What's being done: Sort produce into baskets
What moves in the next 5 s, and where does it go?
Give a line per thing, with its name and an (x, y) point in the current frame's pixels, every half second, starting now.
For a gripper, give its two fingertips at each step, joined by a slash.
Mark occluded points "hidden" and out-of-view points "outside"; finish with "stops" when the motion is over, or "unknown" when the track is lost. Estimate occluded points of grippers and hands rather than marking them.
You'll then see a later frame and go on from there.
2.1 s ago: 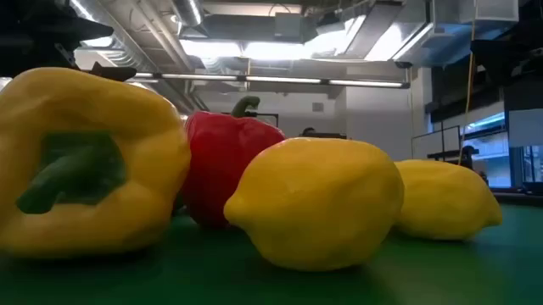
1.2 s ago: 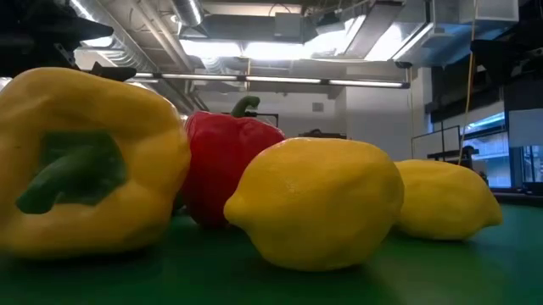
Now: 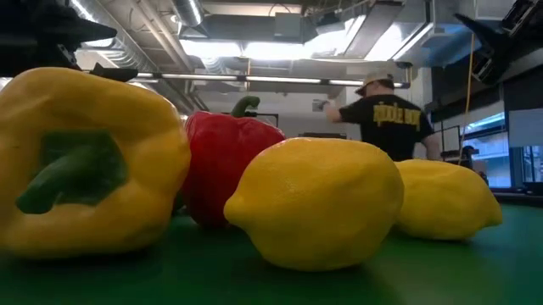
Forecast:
robot's left gripper: (137, 73)/(118, 36) (142, 78)/(139, 41) (142, 82)/(140, 45) outside outside outside outside outside outside stops
robot's right gripper: outside/(453, 15) outside outside outside (325, 45)/(336, 59) (319, 126)/(339, 140) (284, 153)/(329, 170) (279, 177)/(329, 189) (296, 194)/(323, 198) (300, 141)/(326, 145) (419, 48)/(446, 67)

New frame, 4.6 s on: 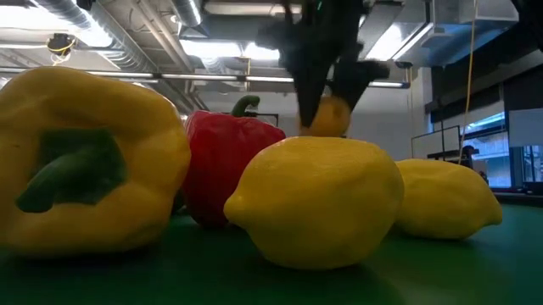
robot's left gripper: outside outside outside (157, 7)/outside (157, 7)/outside (157, 5)/outside (154, 12)/outside (149, 20)/outside (147, 23)/outside stops
robot's right gripper: (309, 125)/(334, 129) outside/(529, 26) outside outside outside outside (345, 8)/(347, 39) (376, 114)/(359, 133) (380, 191)/(361, 190) (379, 210)/(368, 205) (369, 169)/(367, 175)

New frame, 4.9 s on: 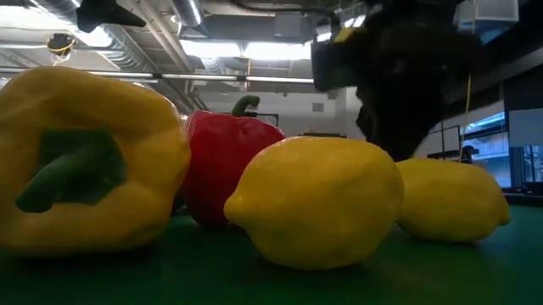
robot's right gripper: (374, 189)/(370, 191) (415, 69)/(411, 95) outside outside outside outside outside outside/(426, 11) (408, 79)/(409, 119) (409, 99)/(411, 147) (417, 216)/(420, 218)

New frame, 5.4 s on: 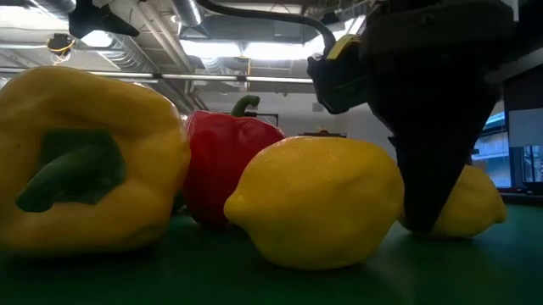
yellow lemon: (443, 198) (443, 195) (475, 56) hidden hidden hidden hidden hidden hidden hidden hidden
robot's right gripper: (422, 235)/(427, 231) (432, 230)/(434, 228) (471, 68)/(461, 96) outside outside outside outside outside outside/(401, 8) outside/(266, 54) (284, 32)/(283, 94)

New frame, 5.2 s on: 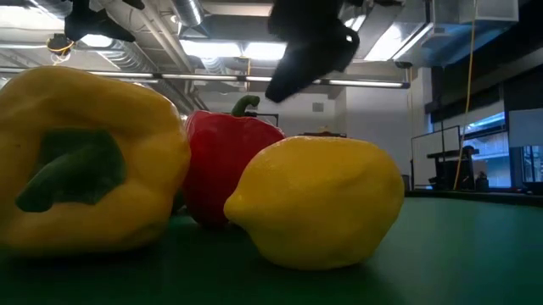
yellow lemon: (316, 203) (324, 202) (332, 201) (330, 136) hidden hidden hidden hidden hidden hidden hidden
robot's right gripper: (284, 34)/(278, 103) (327, 153)/(295, 186) (348, 251)/(321, 239) (329, 197)/(323, 209) outside/(408, 37) outside outside outside outside outside outside

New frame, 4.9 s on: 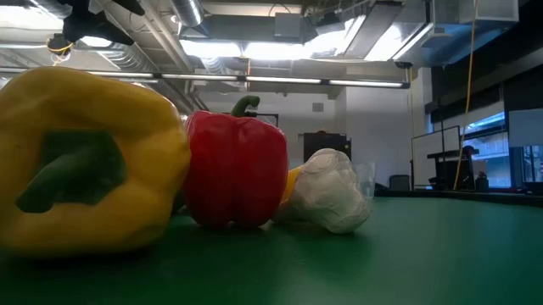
yellow lemon: (305, 190) (305, 190) (305, 190) (305, 190) (305, 190) (305, 190) (305, 190) (311, 172) (317, 154) hidden hidden
robot's right gripper: outside outside outside outside (305, 60)/(318, 84) (291, 123)/(291, 134) (301, 190)/(296, 189) (315, 212)/(310, 209) (326, 202)/(323, 201) (366, 80)/(359, 94) outside

